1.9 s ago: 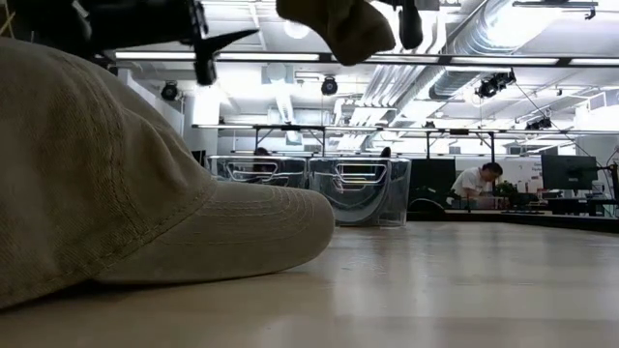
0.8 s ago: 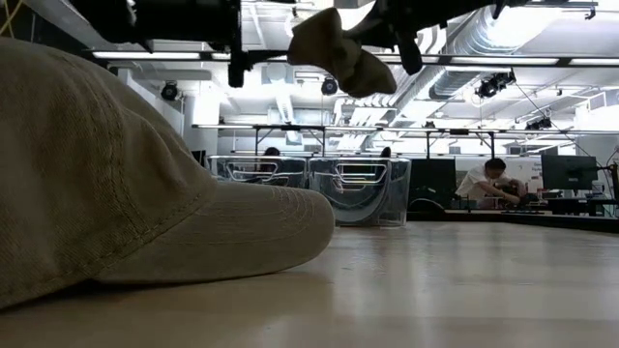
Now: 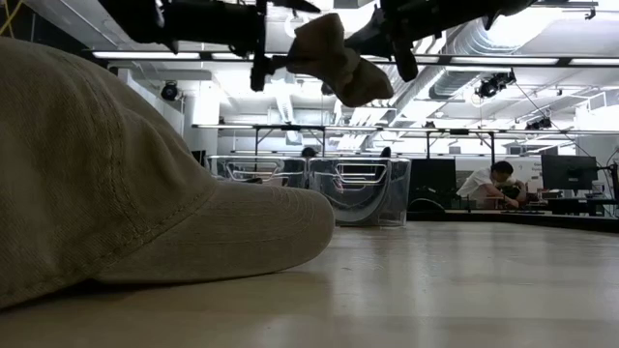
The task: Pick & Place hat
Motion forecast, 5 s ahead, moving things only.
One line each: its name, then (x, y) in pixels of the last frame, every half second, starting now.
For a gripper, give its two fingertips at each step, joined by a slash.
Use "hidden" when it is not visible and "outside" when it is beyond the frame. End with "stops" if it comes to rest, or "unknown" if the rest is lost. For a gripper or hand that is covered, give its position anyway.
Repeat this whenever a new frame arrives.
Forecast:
tan baseball cap: (339, 62) (339, 66) (336, 69) (335, 71) (328, 74) (309, 72) (294, 63) (282, 56) (276, 53) (278, 74) (280, 75)
robot's left gripper: (318, 43)/outside (331, 51)/(337, 8) (331, 45)/(333, 35) (332, 41)/(332, 41) (328, 37)/(328, 37) (309, 35)/(309, 35) (301, 35)/(301, 35) (282, 50)/(282, 50) (267, 52)/(267, 52) (268, 67)/(268, 67) (270, 67)/(270, 67)
robot's right gripper: (342, 48)/(342, 48) (342, 52)/(342, 52) (342, 51)/(342, 51) (342, 53)/(343, 55) (366, 34)/(370, 50) (395, 21)/(397, 38) (384, 21)/(386, 42) (381, 6)/(381, 27) (372, 17)/(377, 38) (337, 28)/(346, 47) (325, 50)/(336, 67)

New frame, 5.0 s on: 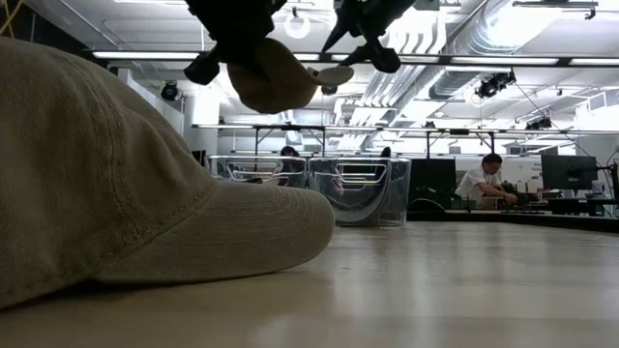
tan baseball cap: (280, 75) (281, 75) (282, 76) (283, 79) (283, 79) (282, 78) (286, 72) (299, 98) (295, 106) (266, 97) (269, 121)
robot's left gripper: (270, 67)/(270, 67) (271, 68)/(271, 68) (273, 71)/(273, 71) (272, 70)/(272, 70) (272, 71)/(272, 71) (273, 71)/(273, 71) (285, 61)/(284, 65) (270, 64)/(272, 73) (203, 40)/(221, 31) (166, 50)/(184, 33) (167, 79)/(182, 57)
robot's right gripper: (324, 51)/(336, 68) (322, 57)/(333, 73) (308, 53)/(327, 81) (302, 70)/(322, 95) (309, 78)/(316, 87) (313, 82)/(313, 83) (316, 85)/(317, 86) (321, 90)/(322, 90) (321, 91)/(321, 92) (296, 78)/(297, 79) (302, 112)/(303, 113)

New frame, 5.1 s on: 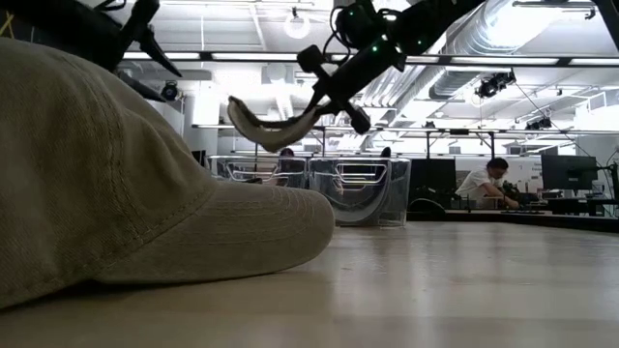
tan baseball cap: (272, 128) (268, 149) (264, 162) (263, 172) (262, 188) (261, 194) stops
robot's left gripper: (167, 84)/(182, 63) (168, 88)/(182, 66) (165, 79)/(177, 56) (165, 79)/(177, 56) (165, 79)/(177, 56) (165, 79)/(177, 56) (165, 79)/(177, 56) (165, 79)/(177, 56) (165, 79)/(177, 55) (169, 75)/(180, 49) (167, 76)/(180, 47)
robot's right gripper: (304, 115)/(304, 115) (298, 128)/(298, 129) (297, 142)/(298, 142) (296, 155)/(296, 155) (292, 170)/(292, 171) (288, 168)/(295, 175) (282, 160)/(297, 175) (288, 155)/(303, 170) (302, 146)/(317, 160) (316, 93)/(327, 108) (366, 42)/(371, 62)

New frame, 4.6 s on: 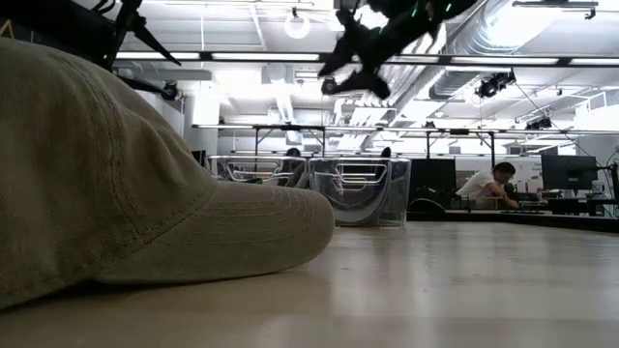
tan baseball cap: (131, 179) (131, 179) (131, 179) (131, 179) (131, 179) (132, 184) (136, 194) stops
robot's left gripper: (169, 77)/(180, 52) (165, 74)/(178, 44) (118, 63)/(143, 30) (48, 25)/outside outside outside/(36, 113) (4, 178)/(83, 127) outside/(49, 112) outside outside/(6, 95) (16, 188)/(33, 125)
robot's right gripper: (320, 75)/(329, 91) (376, 40)/(380, 62) (403, 72)/(404, 99) (424, 66)/(423, 98) (422, 54)/(420, 88) (431, 41)/(426, 78) (436, 35)/(429, 74) (430, 3)/(422, 49) outside outside outside

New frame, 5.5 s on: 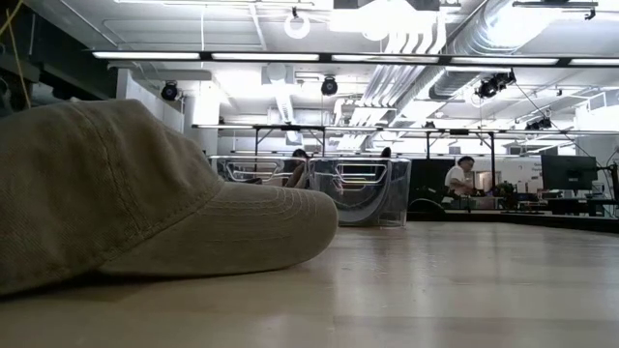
tan baseball cap: (136, 197) (143, 189) (150, 180) (230, 186) (235, 183) (236, 170) (237, 164) (239, 163) (242, 165) (244, 168) (245, 174)
robot's left gripper: outside/(28, 192) (81, 206)/(117, 150) (110, 164)/(139, 102) (126, 108)/(151, 35) (133, 98)/(156, 27) (140, 75)/(155, 23) (149, 45)/(149, 44) (150, 39)/(150, 39) (147, 25)/(147, 25) (146, 24)/(146, 24) (139, 27)/(139, 27)
robot's right gripper: outside outside outside outside outside outside outside outside/(363, 0) (350, 63)/(333, 80) (300, 50)/(284, 70) (290, 88)/(266, 105)

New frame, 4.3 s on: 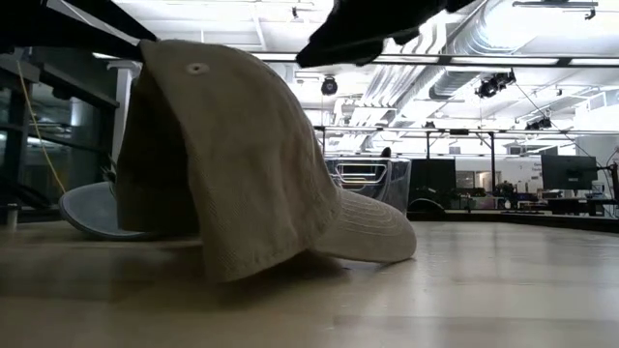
tan baseball cap: (244, 166) (245, 172) (245, 177) (250, 180) (256, 160) (248, 141) (256, 117) (264, 94) (301, 55) (328, 28) (332, 26)
robot's left gripper: (147, 23)/(147, 23) (142, 26)/(142, 26) (136, 28)/(136, 28) (137, 25)/(137, 25) (143, 17)/(143, 17) (144, 11)/(144, 11) outside outside outside outside outside
robot's right gripper: (315, 44)/(300, 60) (296, 65)/(273, 84) (280, 86)/(255, 104) (279, 87)/(263, 99) (271, 92)/(270, 93) (267, 81)/(267, 81) (277, 85)/(277, 85) (273, 48)/(273, 48) outside outside outside

